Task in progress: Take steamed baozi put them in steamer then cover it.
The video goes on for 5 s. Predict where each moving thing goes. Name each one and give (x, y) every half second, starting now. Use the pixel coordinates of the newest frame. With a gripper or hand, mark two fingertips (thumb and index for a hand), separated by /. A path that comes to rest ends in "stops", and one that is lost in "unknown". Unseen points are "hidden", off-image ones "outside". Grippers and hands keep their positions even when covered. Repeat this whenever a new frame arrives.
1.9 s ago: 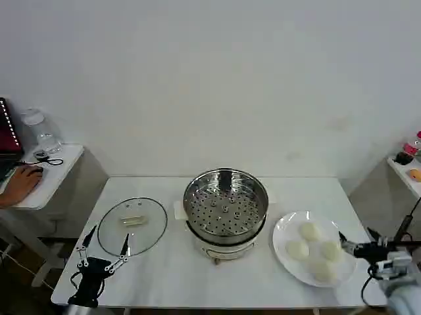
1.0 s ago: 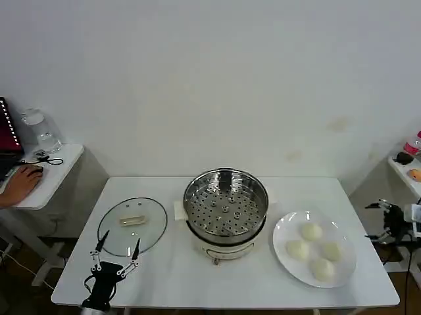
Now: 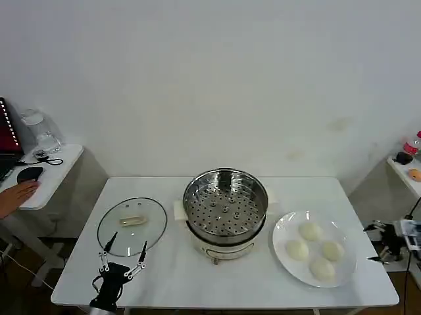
white baozi: (310, 231) (310, 231) (310, 231) (310, 231) (310, 231) (311, 230) (311, 227) (296, 196) (262, 162) (248, 175) (233, 188)
black computer mouse: (30, 173) (30, 173) (29, 174) (27, 175) (25, 177) (24, 177) (24, 177) (20, 178) stops
human hand: (18, 184)/(36, 180) (18, 184)/(36, 180) (18, 184)/(35, 180) (14, 179)/(31, 175) (11, 175)/(27, 170) (9, 173)/(25, 168) stops
robot's left gripper: (119, 234)/(146, 242) (115, 238)/(141, 245) (109, 239)/(137, 246) (107, 238)/(134, 245) (106, 239)/(133, 245) (105, 240)/(132, 246) (105, 242)/(132, 248) (101, 244)/(129, 250) (100, 245)/(128, 250) (98, 248)/(126, 253) (96, 248)/(125, 252)
robot's right gripper: (345, 253)/(341, 230) (326, 245)/(320, 224) (318, 237)/(311, 217) (313, 241)/(306, 222) (314, 245)/(307, 226) (313, 243)/(307, 227) (312, 231)/(306, 215) (287, 189)/(278, 173) (257, 172)/(241, 159) (246, 188)/(229, 182) (239, 194)/(222, 190)

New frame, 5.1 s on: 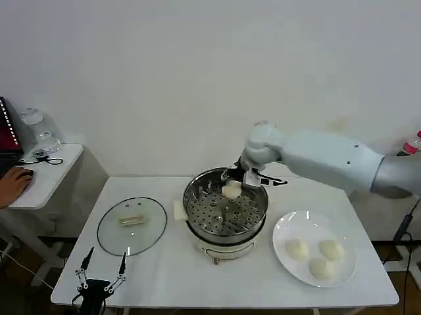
white baozi: (297, 249) (297, 249) (297, 249) (297, 249) (297, 249) (297, 249) (297, 249) (297, 249) (297, 247) (294, 231) (276, 198)
robot's left gripper: (96, 248)/(124, 252) (97, 248)/(125, 252) (98, 248)/(127, 253) (102, 247)/(130, 252) (101, 243)/(130, 248) stops
robot's right gripper: (237, 194)/(220, 191) (234, 194)/(214, 190) (240, 183)/(221, 175) (277, 190)/(263, 172) (304, 229)/(294, 208) (309, 258)/(301, 236) (303, 262)/(297, 240) (298, 260)/(294, 246) (298, 256)/(295, 244) (291, 232)/(288, 218) (268, 201)/(265, 186)

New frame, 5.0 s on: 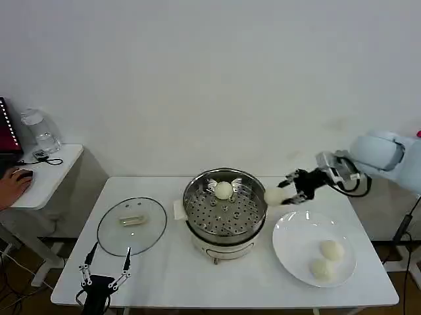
white baozi: (275, 196) (241, 194) (221, 201) (208, 206) (206, 208) stops
robot's right gripper: (266, 200)/(263, 185) (229, 205)/(227, 191) (211, 212)/(210, 200) (205, 219)/(204, 199) (206, 212)/(205, 191) (259, 207)/(253, 184) (311, 242)/(301, 219) (328, 275)/(317, 251) (331, 281)/(320, 258) (328, 283)/(318, 260) (323, 277)/(316, 262)

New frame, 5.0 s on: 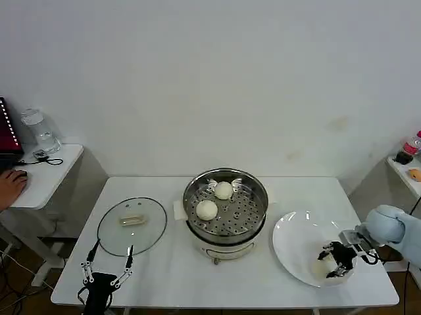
white baozi: (322, 268) (317, 234) (287, 194) (246, 188) (233, 207) (234, 214) (235, 221) stops
robot's right gripper: (323, 277)/(316, 262) (317, 238)/(311, 223) (280, 186)/(272, 171) (242, 204)/(227, 196) (239, 222)/(224, 218) (242, 230)/(227, 228) (246, 222)/(223, 218) (260, 202)/(240, 188) (300, 215)/(290, 194) (324, 240)/(318, 219) (334, 256)/(328, 235)

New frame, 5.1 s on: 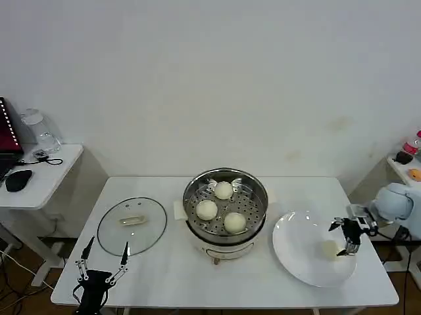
white baozi: (332, 250) (332, 248) (332, 245) (327, 236) (300, 201) (267, 188) (253, 193) (250, 197) (250, 202) (250, 205) (250, 205)
robot's left gripper: (97, 238)/(127, 243) (96, 239)/(126, 244) (97, 239)/(127, 244) (100, 237)/(129, 243) (104, 236)/(133, 242) (103, 238)/(132, 244) (101, 240)/(129, 245) (99, 241)/(128, 246) (100, 242)/(129, 247) (101, 238)/(130, 243) (105, 233)/(134, 238)
robot's right gripper: (334, 258)/(328, 237) (334, 263)/(328, 242) (333, 261)/(328, 245) (322, 243)/(319, 227) (293, 202)/(291, 185) (260, 201)/(255, 184) (252, 206)/(246, 190) (251, 210)/(244, 192) (252, 209)/(244, 189) (246, 183)/(245, 161) (270, 148)/(285, 131)

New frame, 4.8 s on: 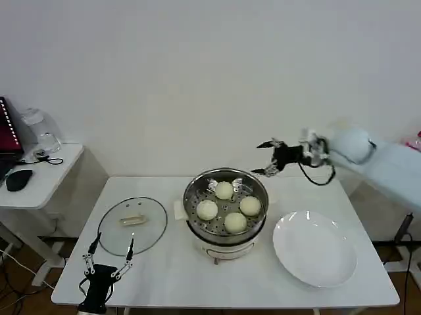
robot's left gripper: (105, 233)/(133, 239) (105, 230)/(134, 236) (104, 232)/(132, 239) (103, 228)/(128, 236) (97, 220)/(119, 228) (111, 216)/(126, 226) (124, 212)/(135, 224) (124, 211)/(134, 222) (124, 207)/(133, 219) (126, 198)/(135, 210) (132, 207)/(132, 207)
robot's right gripper: (254, 162)/(263, 142) (296, 136)/(317, 126) (323, 162)/(348, 158) (344, 204)/(373, 205) (354, 219)/(384, 222) (356, 223)/(386, 227) (355, 225)/(386, 228) (354, 226)/(385, 229) (352, 229)/(383, 232) (351, 233)/(382, 236) (351, 234)/(382, 237)

